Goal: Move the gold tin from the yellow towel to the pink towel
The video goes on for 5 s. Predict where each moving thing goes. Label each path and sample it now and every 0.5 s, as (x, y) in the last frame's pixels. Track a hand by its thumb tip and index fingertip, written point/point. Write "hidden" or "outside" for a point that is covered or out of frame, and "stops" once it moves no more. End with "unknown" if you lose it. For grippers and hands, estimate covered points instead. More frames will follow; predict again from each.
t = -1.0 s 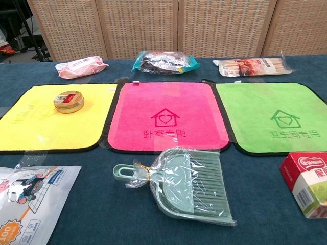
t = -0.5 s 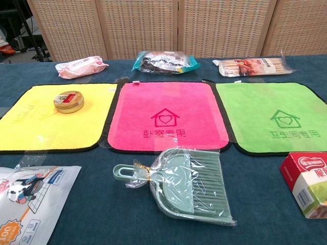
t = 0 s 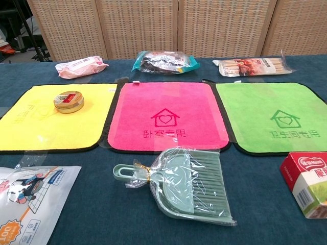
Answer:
round gold tin: (69, 102) (69, 102) (69, 102) (69, 102) (69, 102) (69, 102) (69, 102) (69, 102) (69, 102) (74, 102) (84, 104)
black five-fingered robot hand: outside outside outside outside (6, 78)/(14, 69) (16, 79)/(23, 73) (30, 84)/(36, 80) (40, 86)/(45, 81) (51, 88)/(56, 81) (61, 92)/(66, 83) (71, 92)/(76, 83)

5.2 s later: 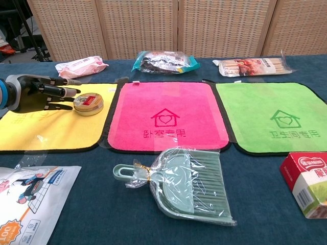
round gold tin: (88, 104) (101, 106) (113, 108) (125, 111) (138, 113) (146, 114) (153, 115) stops
black five-fingered robot hand: (76, 92)/(80, 83) (87, 93)/(93, 83) (99, 94)/(104, 84) (111, 97)/(117, 87) (124, 101)/(130, 89) (133, 103)/(137, 91) (143, 102)/(148, 90) (139, 95)/(144, 82) (92, 74)/(101, 50) (12, 82)/(20, 28) outside

